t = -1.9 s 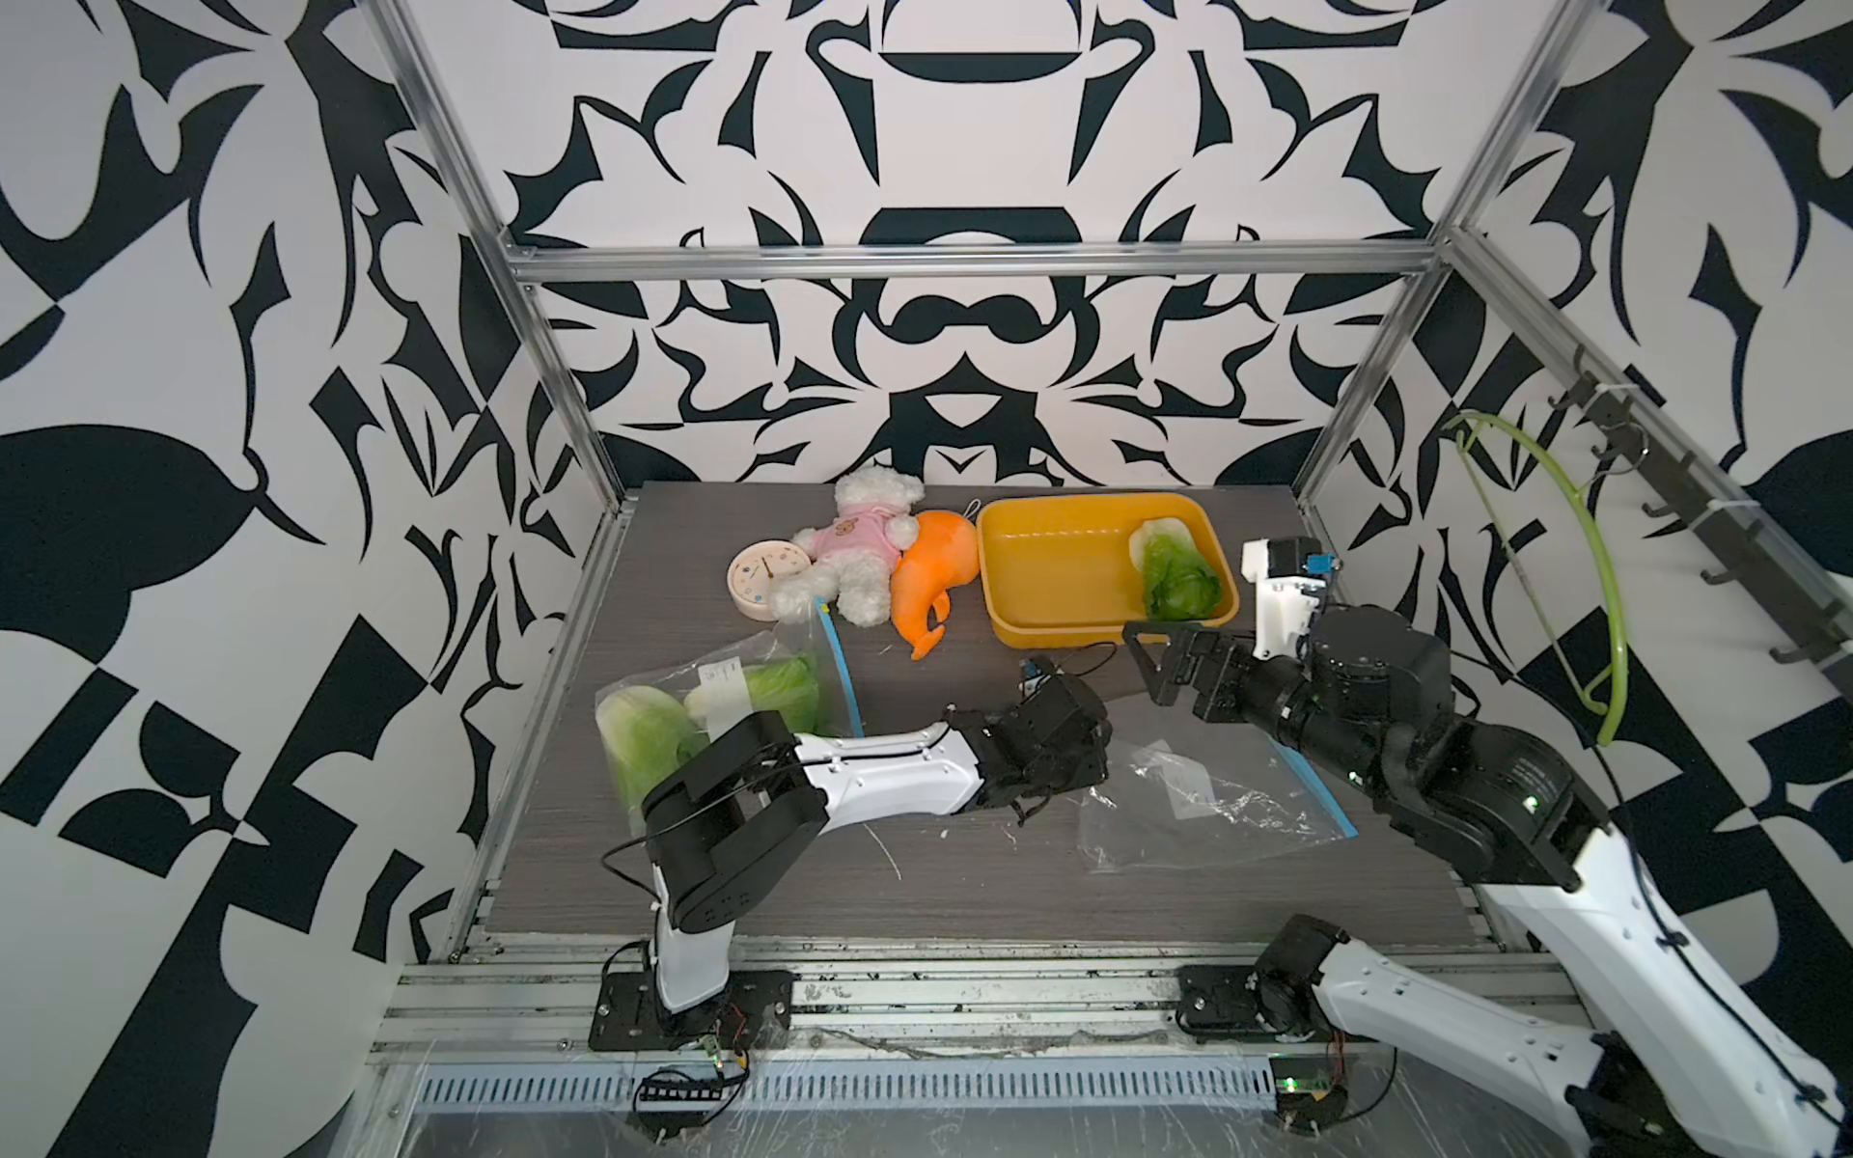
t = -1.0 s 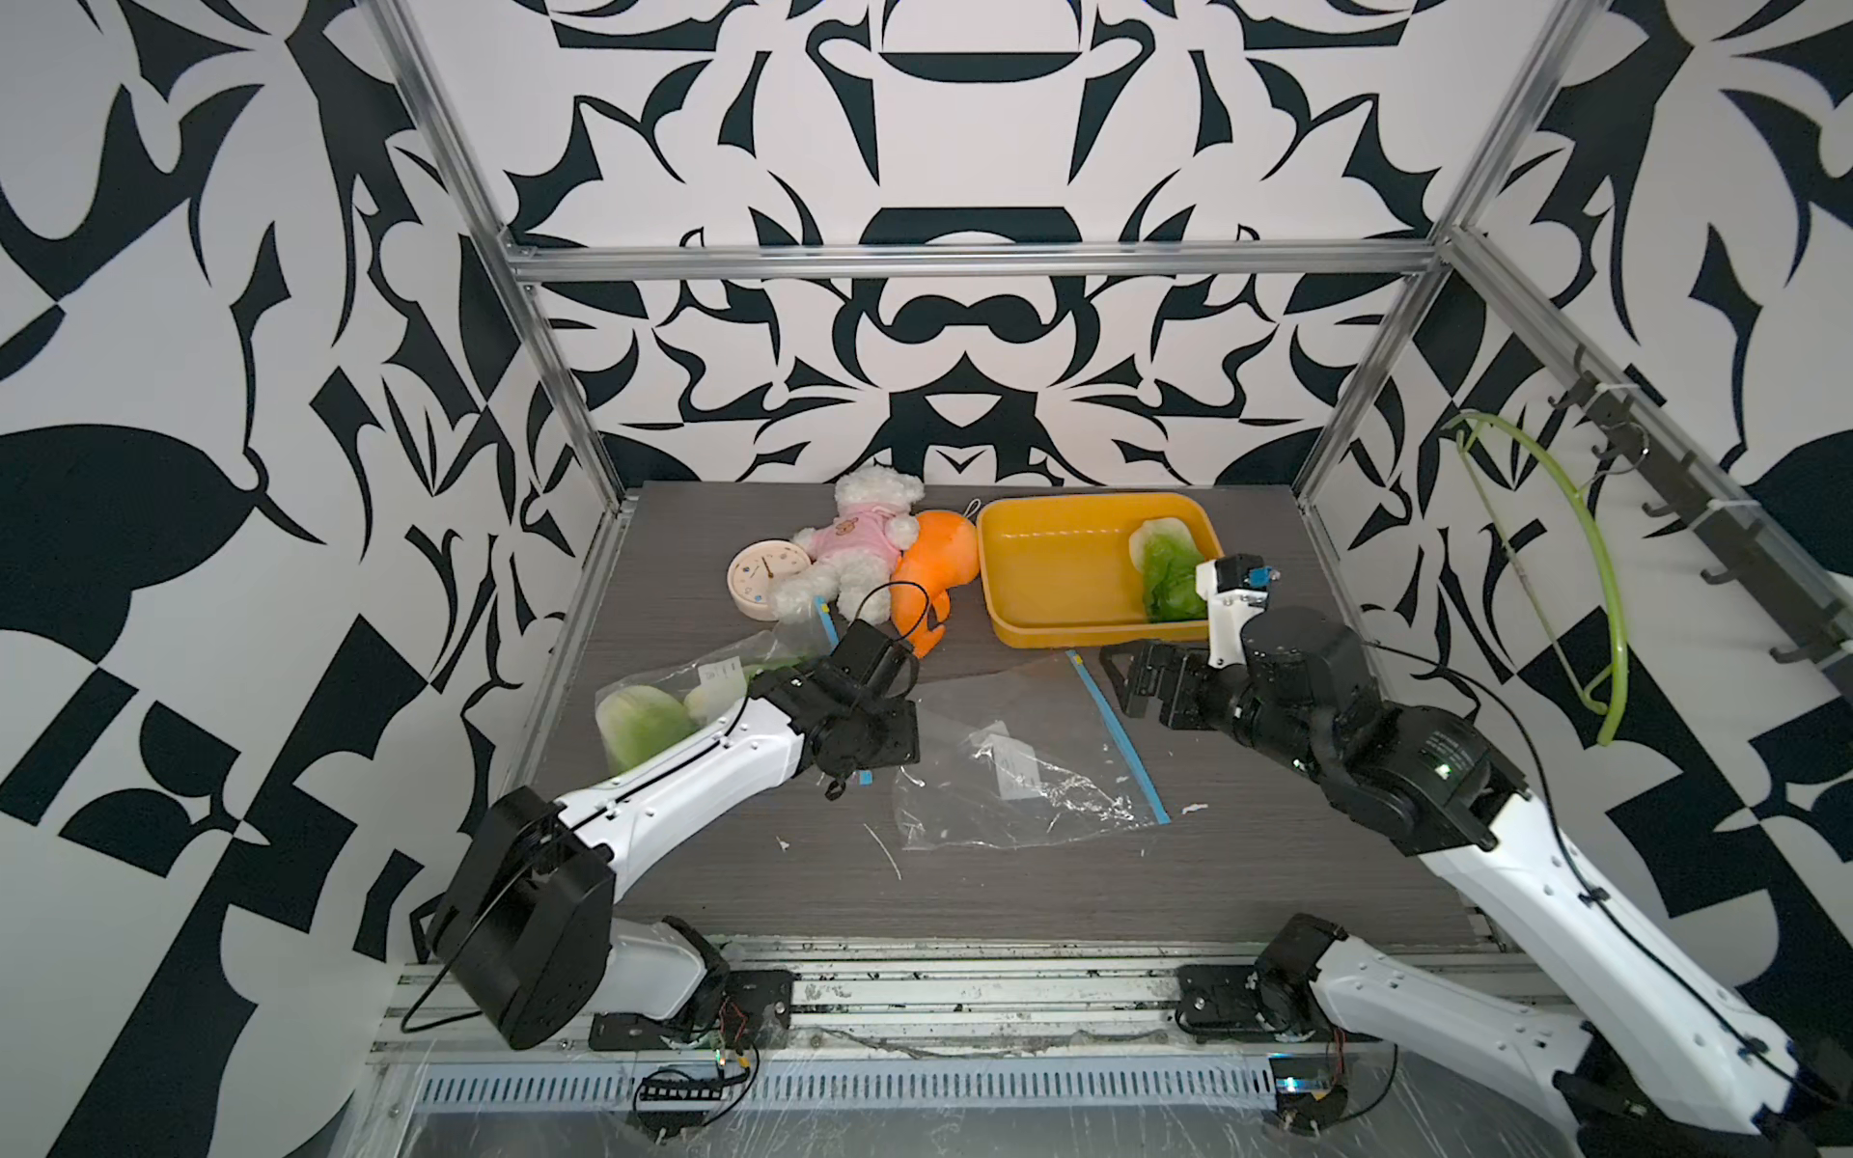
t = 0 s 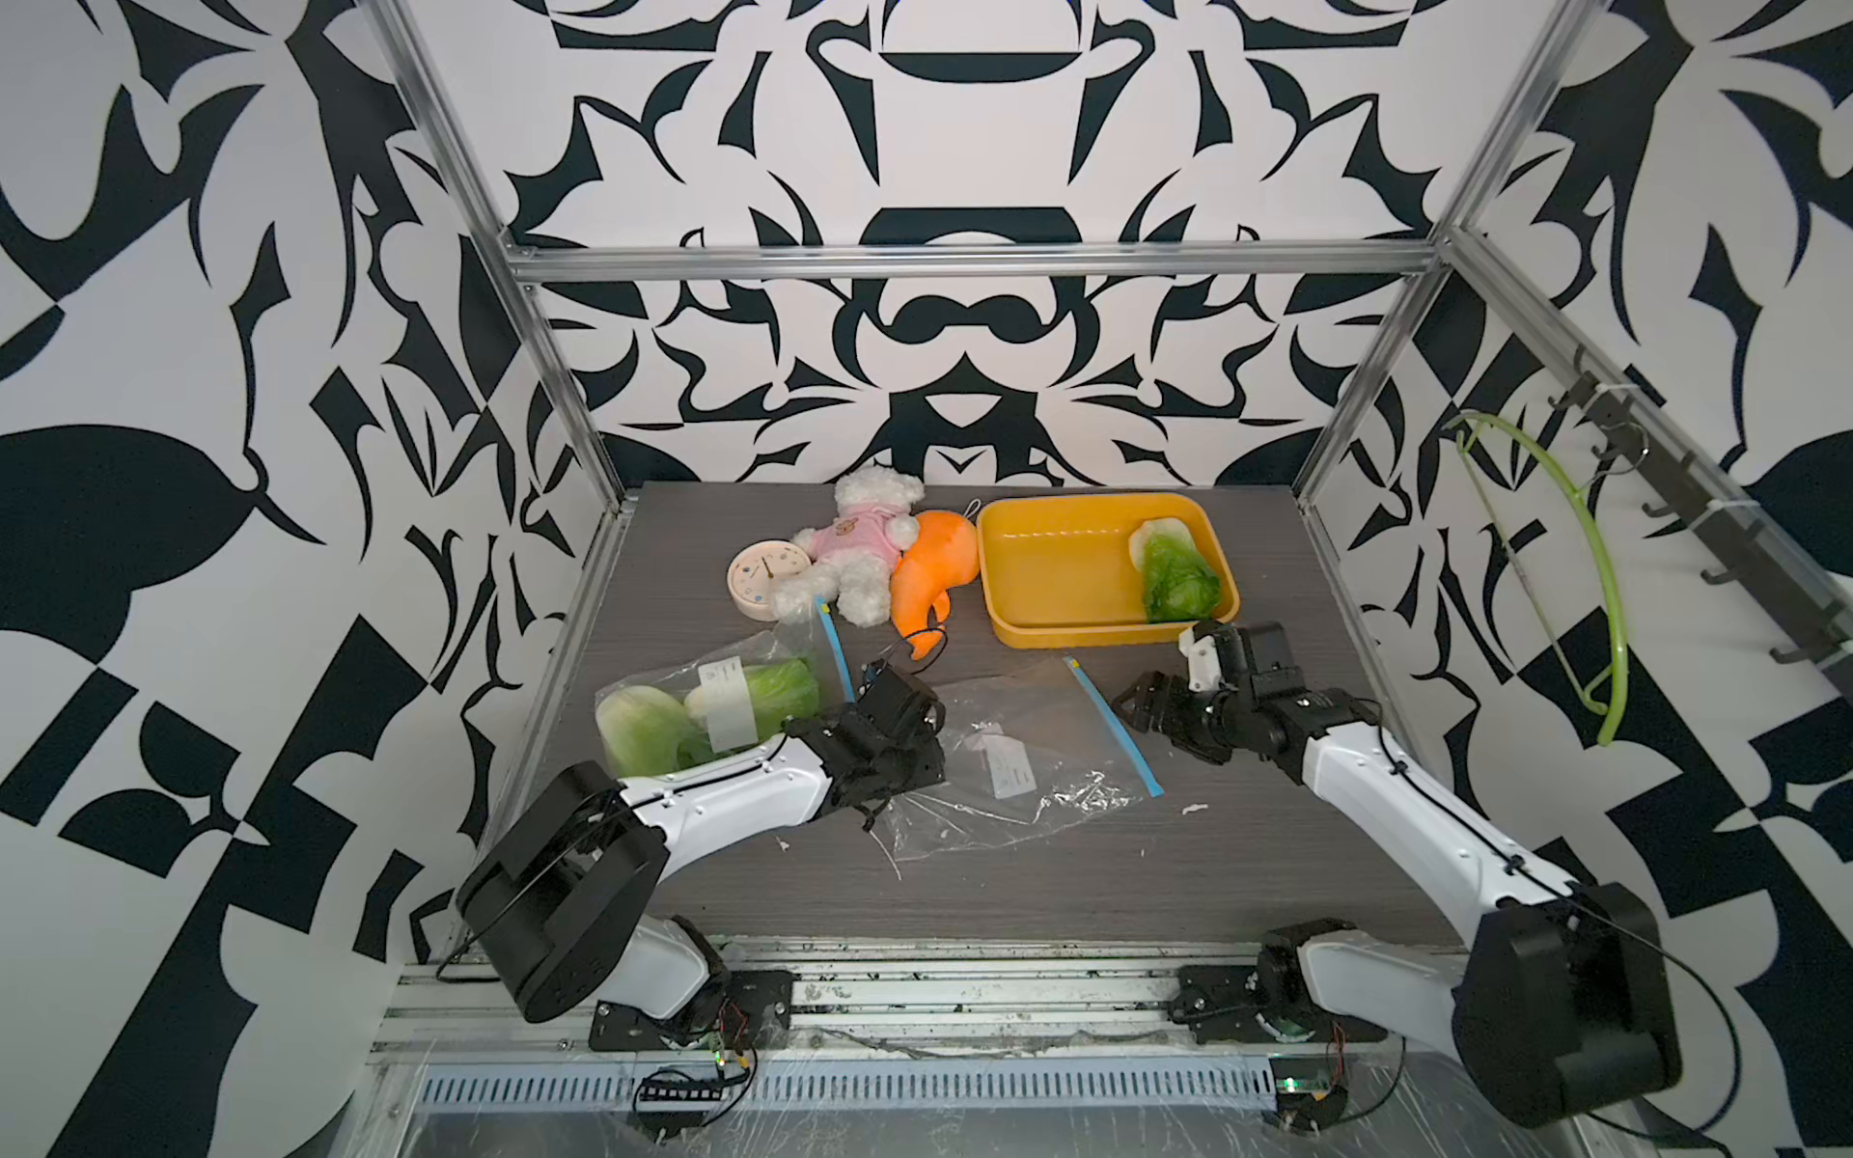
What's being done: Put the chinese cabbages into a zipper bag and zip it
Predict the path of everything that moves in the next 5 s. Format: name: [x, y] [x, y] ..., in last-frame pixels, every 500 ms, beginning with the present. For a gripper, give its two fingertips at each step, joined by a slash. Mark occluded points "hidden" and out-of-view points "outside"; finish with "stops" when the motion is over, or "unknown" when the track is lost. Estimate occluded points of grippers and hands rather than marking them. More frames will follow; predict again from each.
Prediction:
clear zipper bag with blue strip: [1013, 761] [1005, 761] [1005, 761] [1005, 761] [1012, 761] [1068, 701] [1079, 644] [1041, 639] [1028, 637] [1024, 634] [1010, 635]
robot's left gripper: [912, 765]/[942, 756] [913, 771]/[942, 762] [913, 771]/[943, 761] [912, 771]/[944, 761] [910, 764]/[945, 752] [899, 682]/[945, 668] [960, 613]/[1017, 602] [1024, 617]/[1080, 609] [1021, 604]/[1055, 597] [1035, 594]/[1053, 590] [1017, 589]/[1018, 588]
robot's right gripper: [1114, 701]/[1156, 723] [1129, 713]/[1157, 734] [1109, 729]/[1128, 747] [1103, 731]/[1105, 733] [1110, 723]/[1111, 723] [1157, 666]/[1157, 666] [1115, 602]/[1115, 602] [1071, 606]/[1072, 606] [1051, 612]/[1052, 612] [1053, 603]/[1054, 603] [1072, 604]/[1073, 604]

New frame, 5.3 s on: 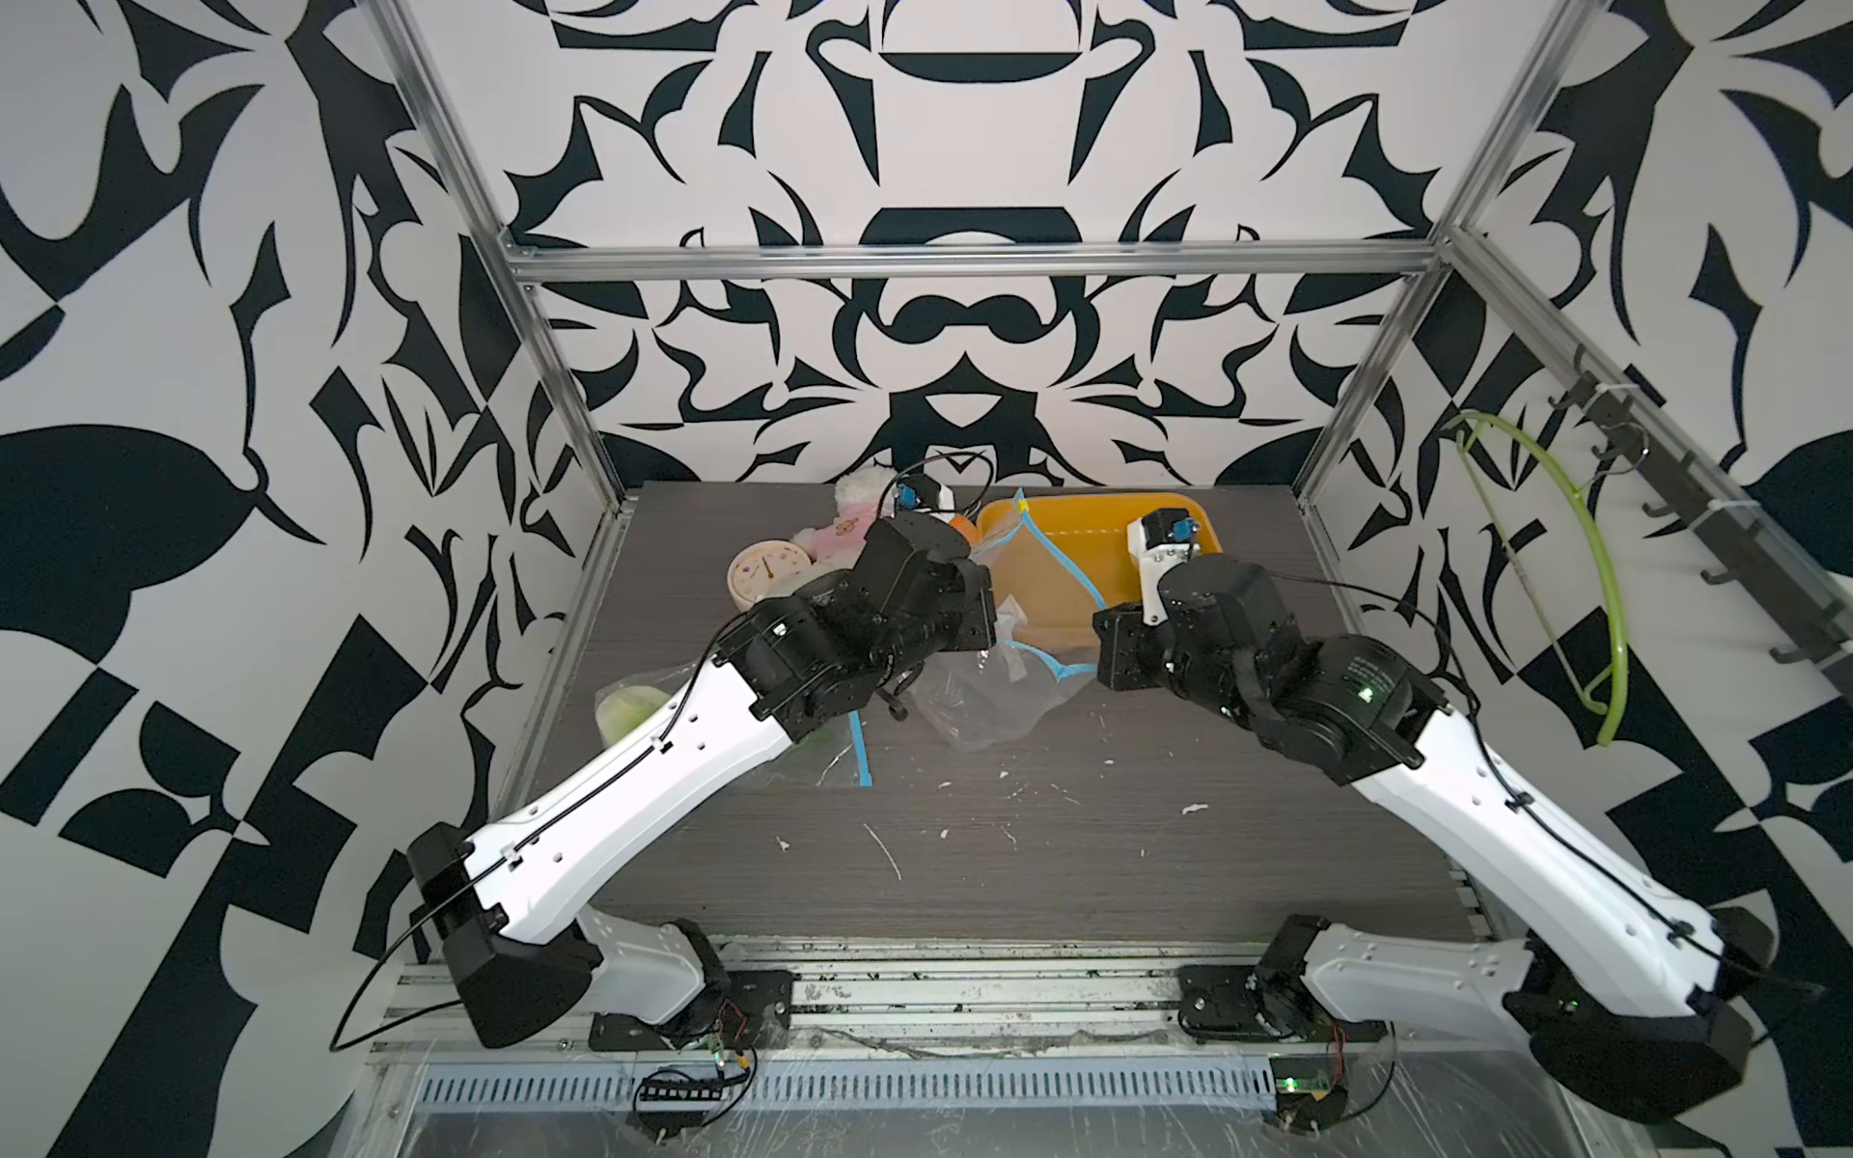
robot's right gripper: [1092, 619]/[1094, 619] [1027, 625]/[1054, 623] [1041, 623]/[1080, 621] [1049, 656]/[1087, 656] [1039, 651]/[1076, 652] [1054, 666]/[1091, 666] [1061, 669]/[1100, 669] [1044, 665]/[1081, 665] [1045, 653]/[1079, 652] [1080, 623]/[1114, 624] [1147, 560]/[1178, 582]

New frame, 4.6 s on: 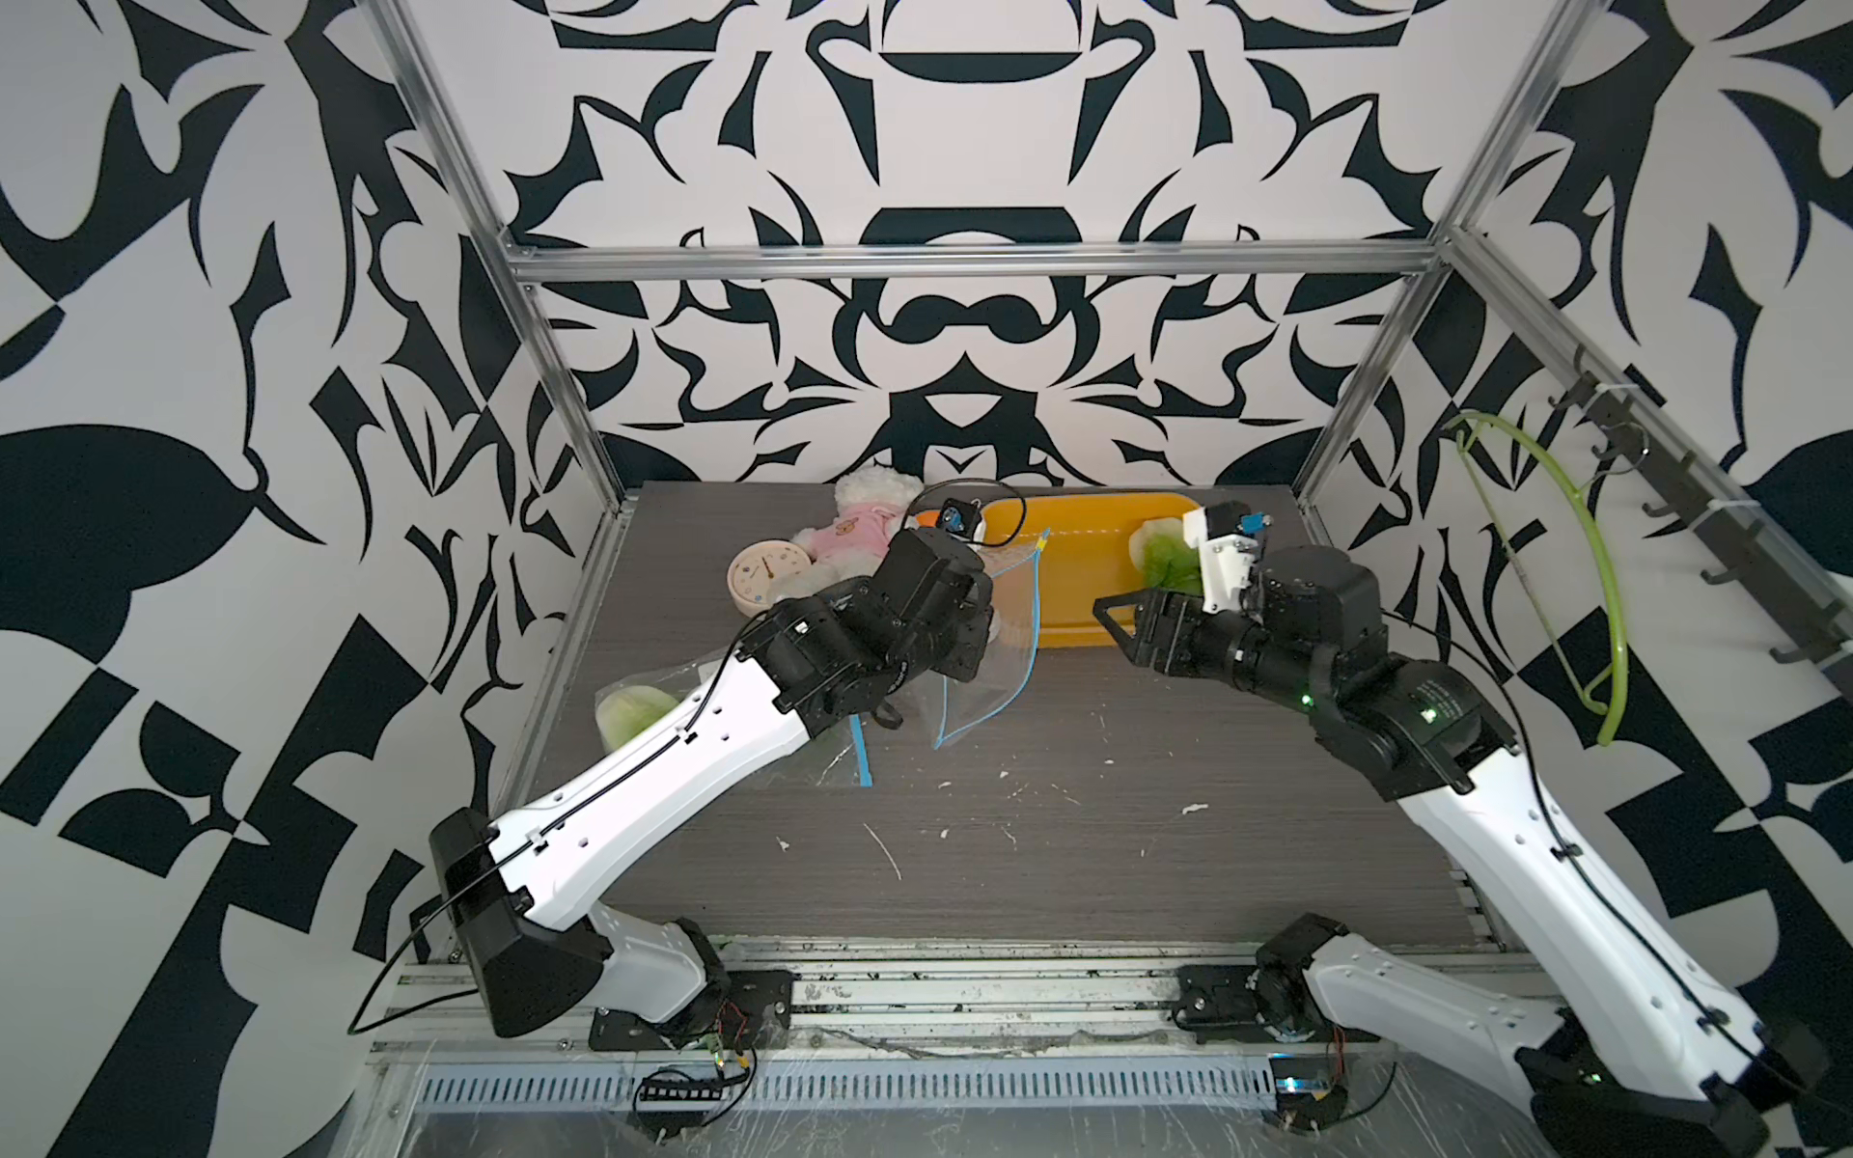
clear zipper bag with blue strip: [973, 643] [979, 648] [985, 654] [986, 654] [984, 655] [982, 657] [976, 666] [970, 683] [979, 686] [987, 675] [990, 675]
chinese cabbage: [1173, 570] [1173, 570] [1173, 570] [1171, 570] [1170, 569] [1170, 565] [1158, 550] [1138, 608] [1173, 643] [1132, 640] [1121, 675]
robot's left gripper: [964, 608]/[964, 609] [975, 617]/[976, 617] [985, 624]/[985, 624] [985, 623]/[985, 624] [985, 624]/[985, 624] [981, 626]/[982, 627] [974, 638]/[974, 638] [976, 657]/[977, 657] [990, 657]/[990, 657] [1001, 643]/[1001, 643] [1005, 632]/[1006, 632]
robot's right gripper: [1100, 605]/[1134, 610] [1155, 563]/[1184, 590] [1171, 561]/[1193, 593] [1163, 562]/[1185, 593] [1170, 544]/[1178, 555] [1169, 540]/[1170, 540] [1162, 535]/[1162, 535] [1141, 600]/[1142, 601] [1180, 640]/[1181, 640] [1157, 642]/[1158, 642] [1137, 671]/[1138, 671]

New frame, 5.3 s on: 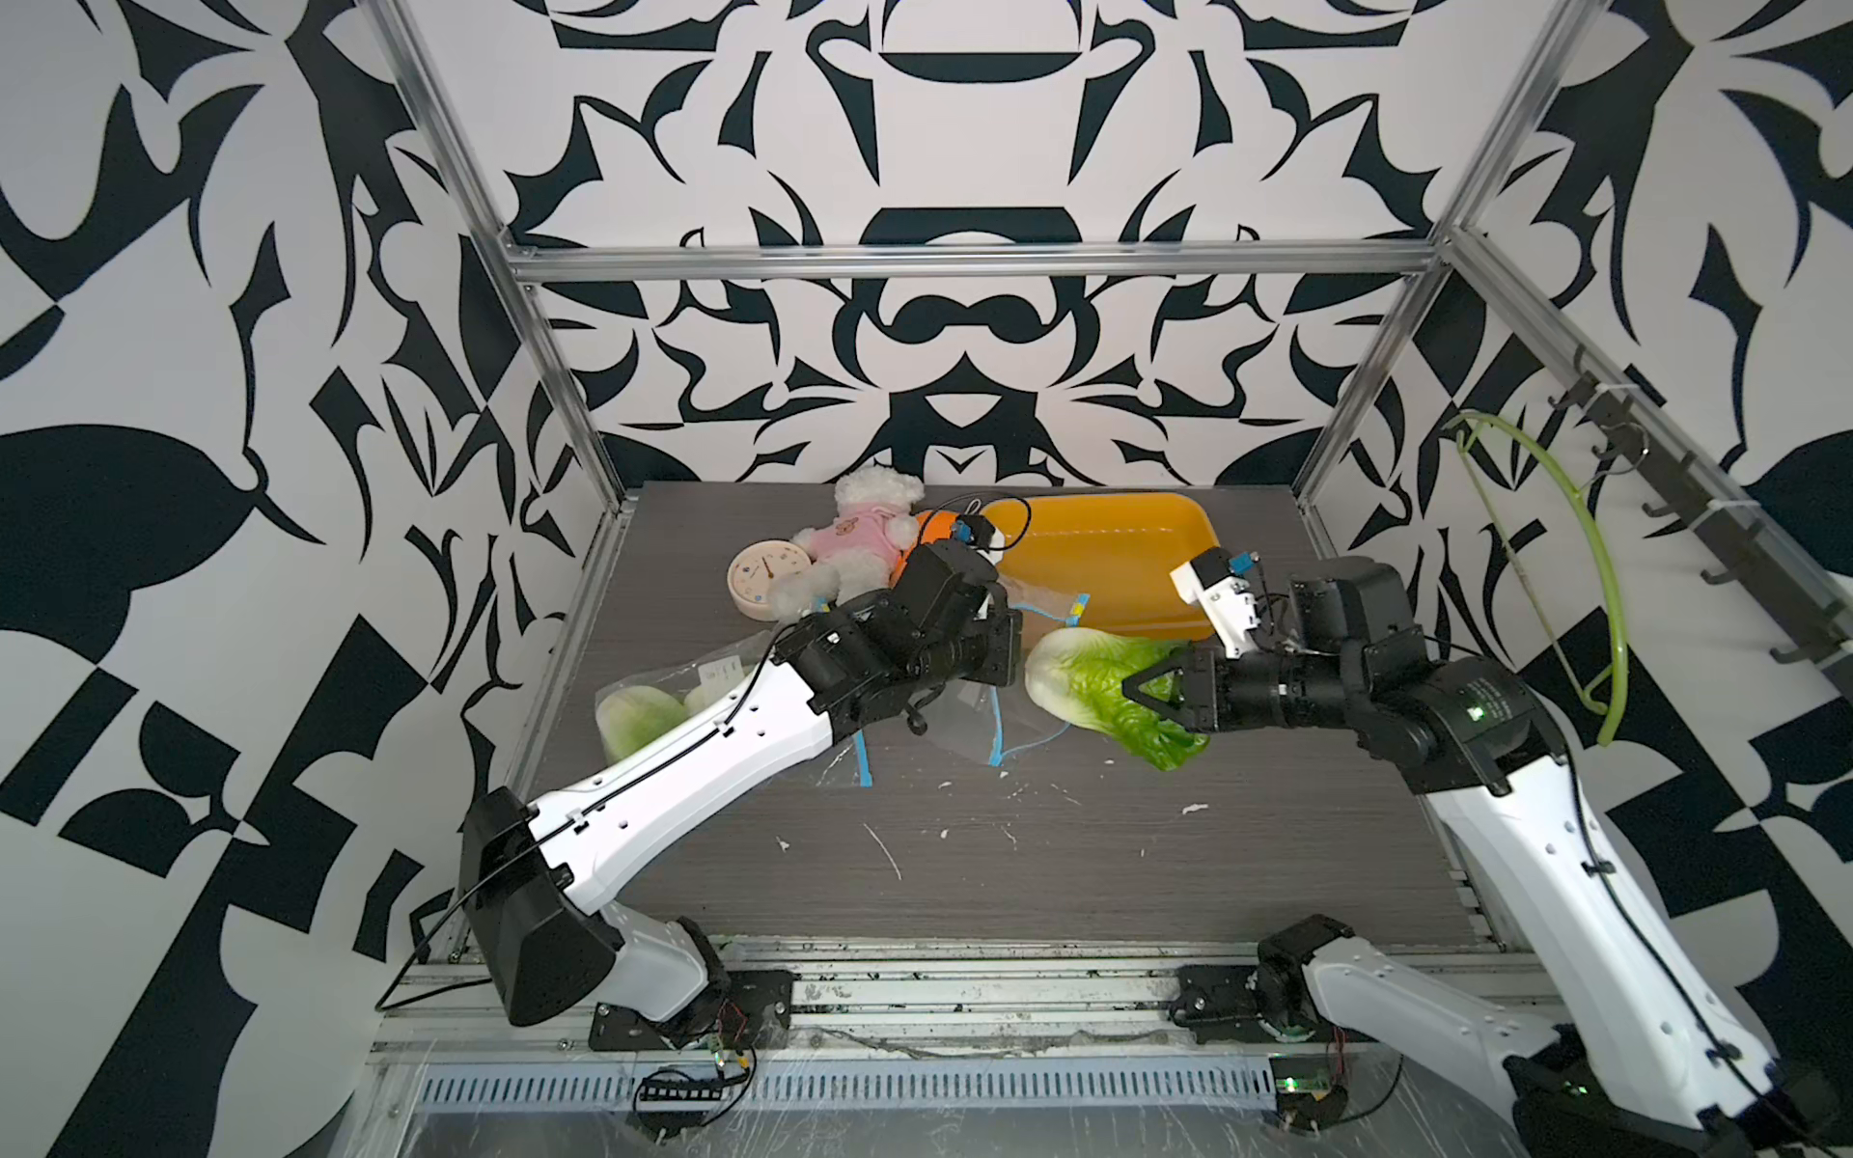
clear zipper bag with blue strip: [996, 672] [999, 665] [999, 655] [999, 637] [994, 635] stops
chinese cabbage: [1118, 692] [1081, 703] [1048, 712] [1030, 694] [1019, 693] [1017, 686] [1017, 680] stops
robot's left gripper: [1013, 629]/[1013, 629] [1019, 624]/[1019, 624] [1028, 616]/[1028, 616] [1025, 616]/[1025, 616] [1021, 608]/[1022, 608] [1010, 600]/[1010, 600] [997, 594]/[997, 594] stops
robot's right gripper: [1123, 687]/[1123, 687] [1070, 709]/[1071, 709] [1034, 699]/[1035, 698] [1013, 679]/[1013, 679] [1006, 657]/[1014, 657] [1018, 648]/[1038, 648] [1098, 707]/[1126, 705] [1069, 735]/[1089, 736] [1057, 730]/[1073, 734] [1051, 718]/[1066, 723] [1037, 704]/[1041, 707]

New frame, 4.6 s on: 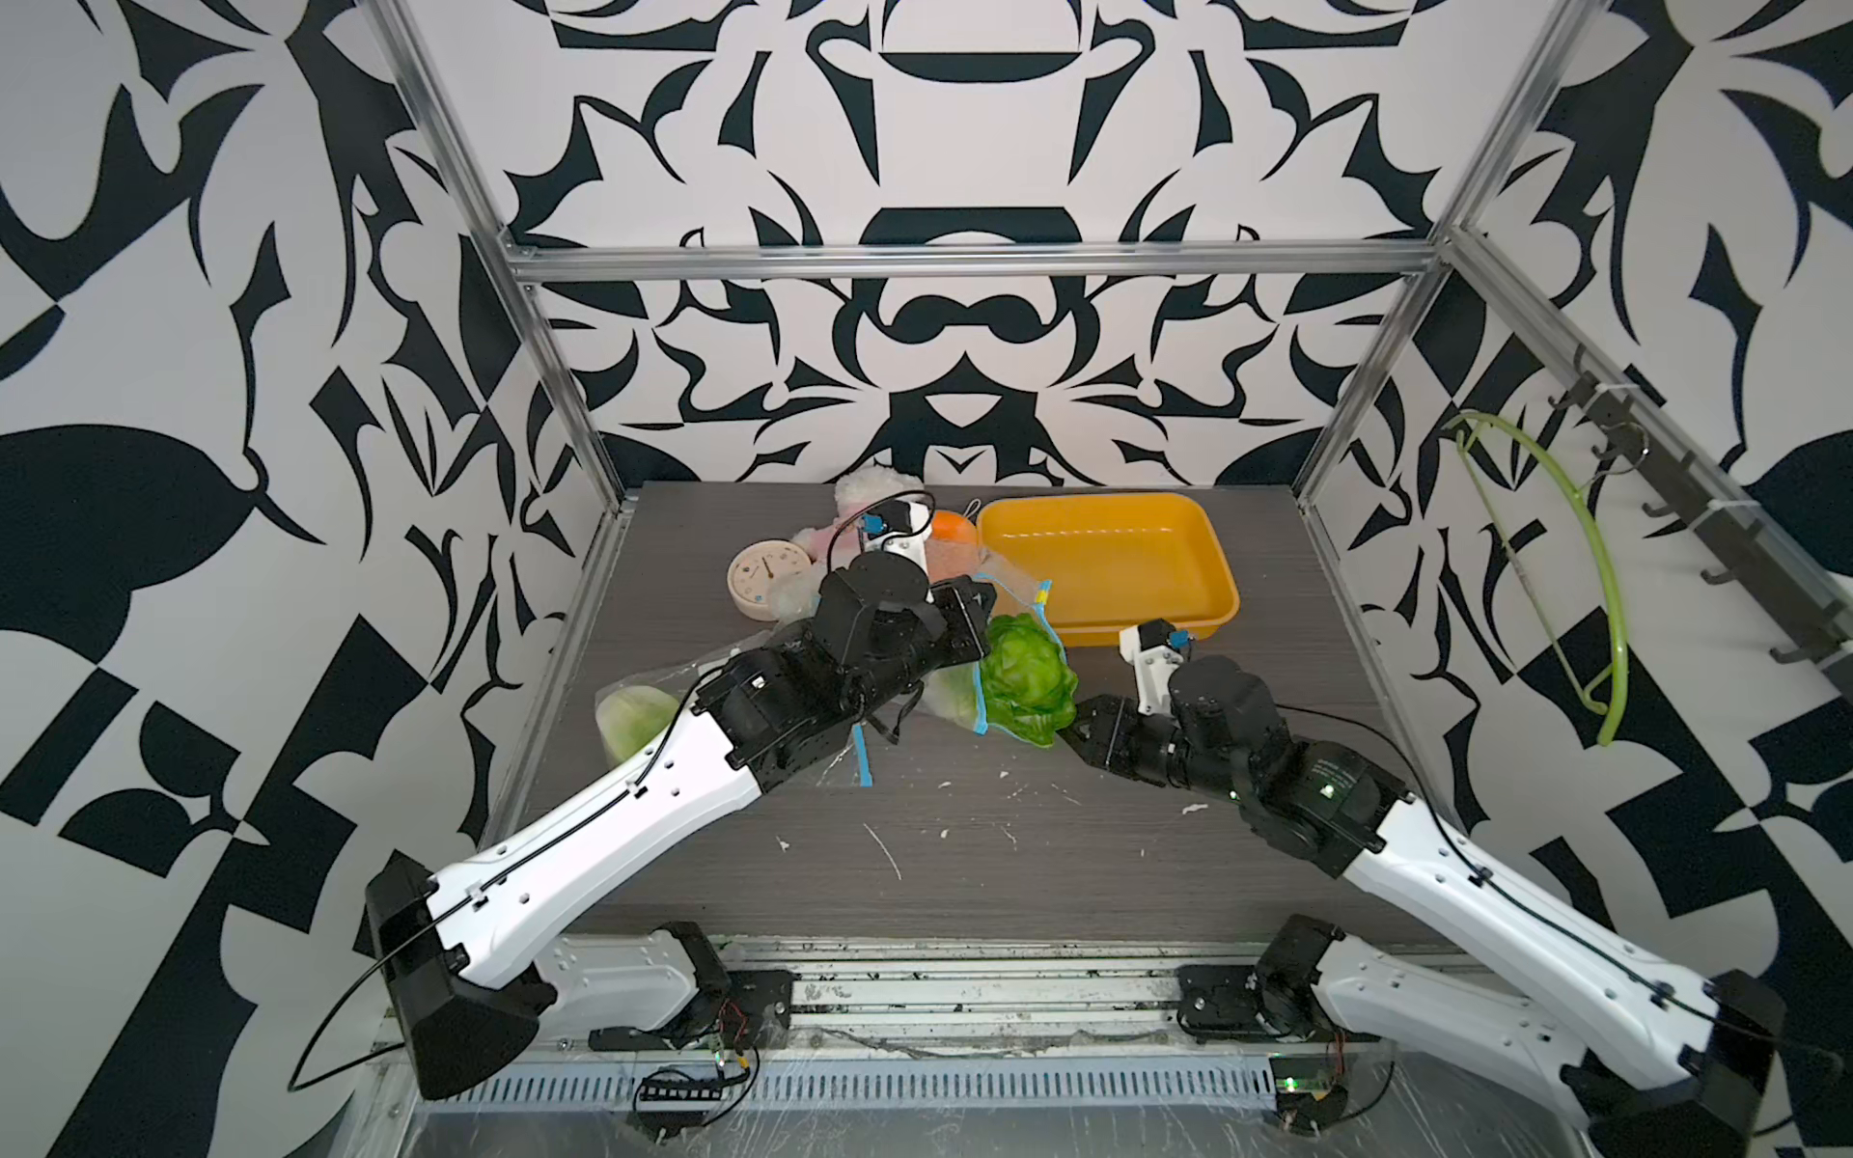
clear zipper bag with blue strip: [979, 651] [985, 642] [992, 633] [1003, 638] [1009, 671] [1003, 687] [974, 661] stops
chinese cabbage: [1007, 680] [1009, 666] [1010, 651] [1006, 664] [1006, 712] [995, 738] [961, 706] [958, 707] [958, 710] stops
robot's left gripper: [993, 592]/[994, 592] [995, 589]/[995, 589] [984, 589]/[984, 589] [961, 623]/[961, 623] [958, 633]/[958, 633] [970, 627]/[970, 627] [958, 619]/[958, 619] [967, 617]/[968, 617] [978, 608]/[979, 608] [980, 608]/[981, 608] [969, 603]/[990, 595]
robot's right gripper: [1048, 717]/[1059, 722] [1037, 700]/[1038, 701] [1056, 682]/[1056, 682] [1061, 636]/[1061, 636] [1053, 635]/[1053, 635] [1029, 622]/[1029, 622] [1022, 641]/[1063, 633] [998, 735]/[1055, 710] [976, 736]/[1021, 721] [1002, 702]/[1004, 701] [1003, 691]/[1004, 691]

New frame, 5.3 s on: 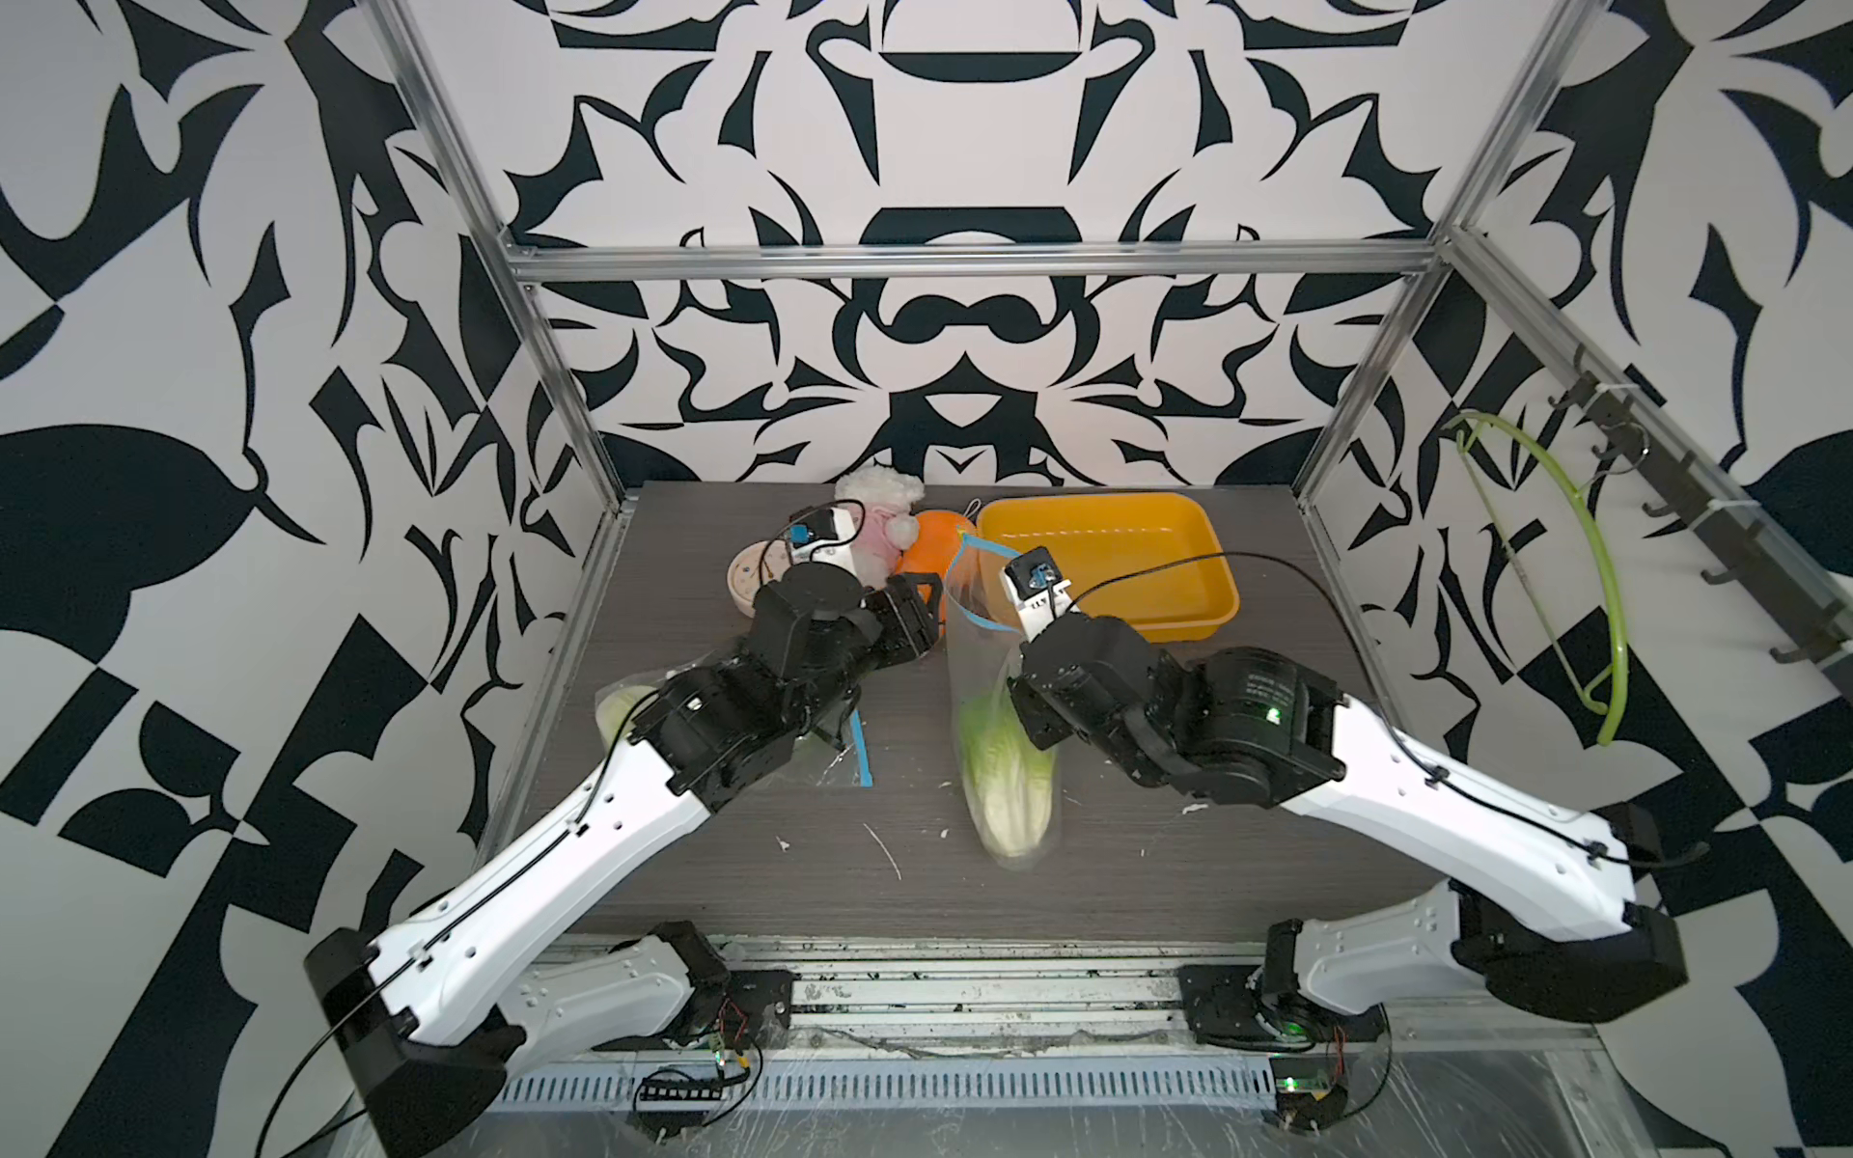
clear zipper bag with blue strip: [1005, 703] [1005, 666] [998, 737] [997, 764] [1001, 767] [1011, 760] stops
chinese cabbage: [1007, 770] [1013, 738] [1011, 792] [1010, 811] [1010, 811] [1027, 801] [1031, 797] [1031, 796] [1018, 794] [1000, 789] [993, 787]
robot's left gripper: [892, 595]/[938, 581] [798, 628]/[860, 636] [835, 686]/[885, 726] [853, 706]/[894, 751] [846, 667]/[880, 703] [886, 673]/[899, 696] [887, 678]/[902, 706] [898, 685]/[904, 698] [905, 688]/[905, 688] stops
robot's right gripper: [1020, 649]/[1020, 648] [1037, 655]/[1038, 654] [1067, 709]/[1068, 708] [1090, 703]/[1090, 703] [1087, 706]/[1087, 706] [1093, 709]/[1094, 708] [1092, 709]/[1092, 708] [1093, 708]/[1093, 708] [1065, 718]/[1083, 683] [941, 683]/[954, 638] [899, 673]/[903, 643]

